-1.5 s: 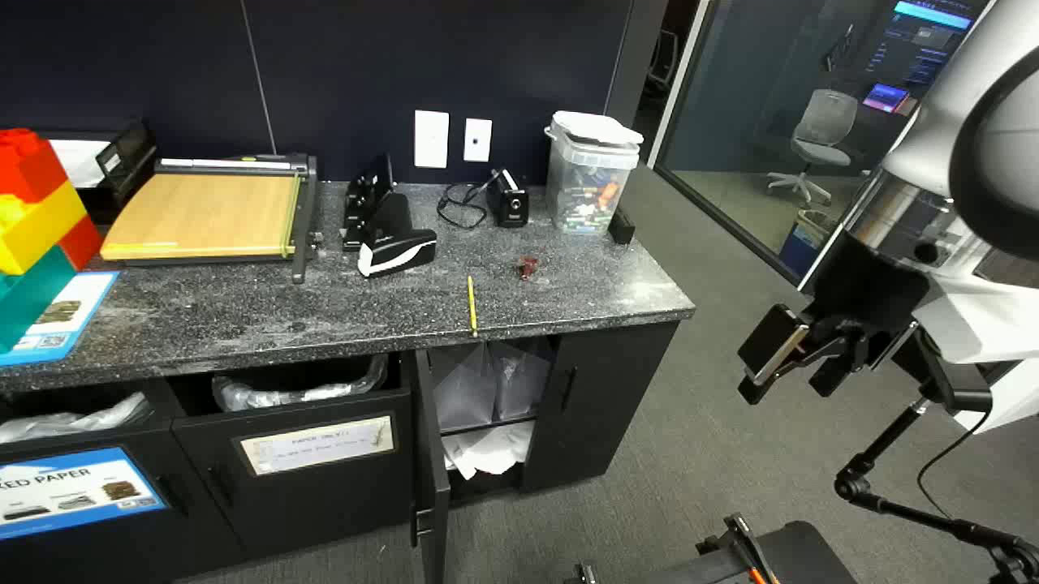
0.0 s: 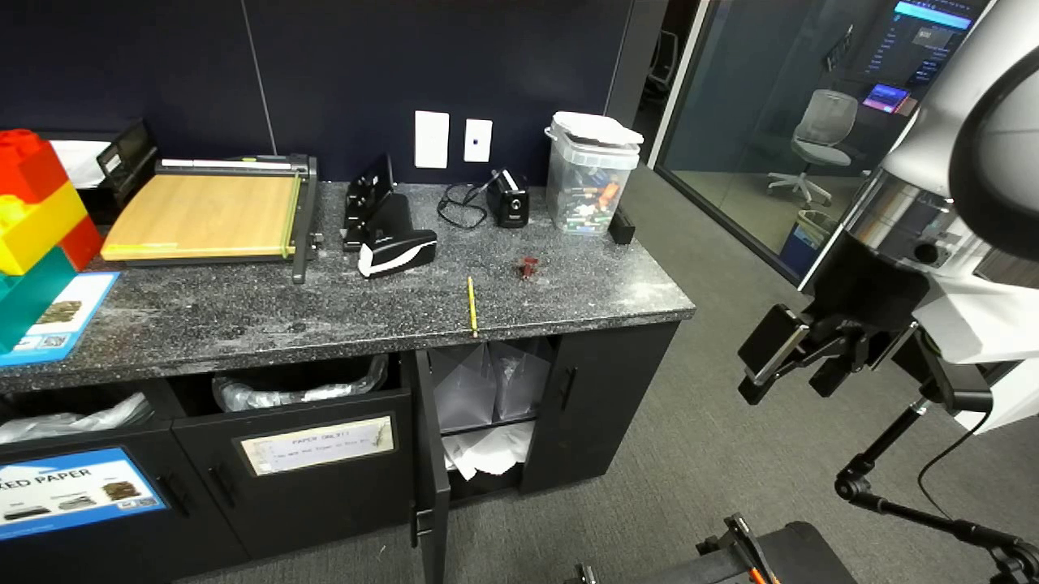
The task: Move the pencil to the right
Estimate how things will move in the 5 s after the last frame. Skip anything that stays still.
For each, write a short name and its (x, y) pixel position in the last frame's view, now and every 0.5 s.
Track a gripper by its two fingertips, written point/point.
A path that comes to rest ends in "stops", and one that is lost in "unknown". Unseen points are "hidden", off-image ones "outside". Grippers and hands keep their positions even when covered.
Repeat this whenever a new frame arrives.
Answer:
yellow pencil: (472, 305) (472, 305) (472, 305) (472, 305) (472, 305) (472, 305) (472, 305) (472, 305) (472, 305) (476, 298) (483, 284)
gripper: (818, 388)/(752, 395) (781, 350)/(716, 354) (671, 277)/(611, 275) (581, 269)/(525, 266) (542, 283)/(492, 280) (533, 296)/(487, 295) (523, 308)/(477, 307) (508, 316)/(463, 316) (498, 323)/(468, 323) (481, 325)/(476, 324) (487, 311)/(483, 311)

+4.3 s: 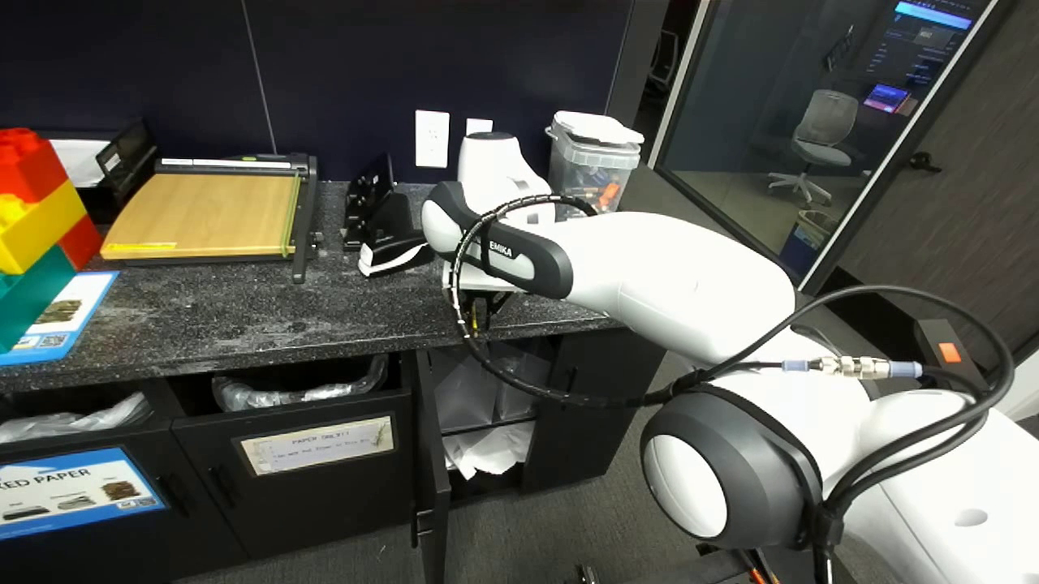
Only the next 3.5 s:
yellow pencil: (472, 305) (480, 291) (518, 268) (592, 258) (626, 281) (631, 298) stops
gripper: (490, 325)/(474, 324) (482, 324)/(478, 324) (515, 281)/(510, 281) (608, 281)/(604, 281) (640, 302)/(637, 302) (641, 318)/(638, 319) (644, 317)/(639, 318) (654, 314)/(628, 318)

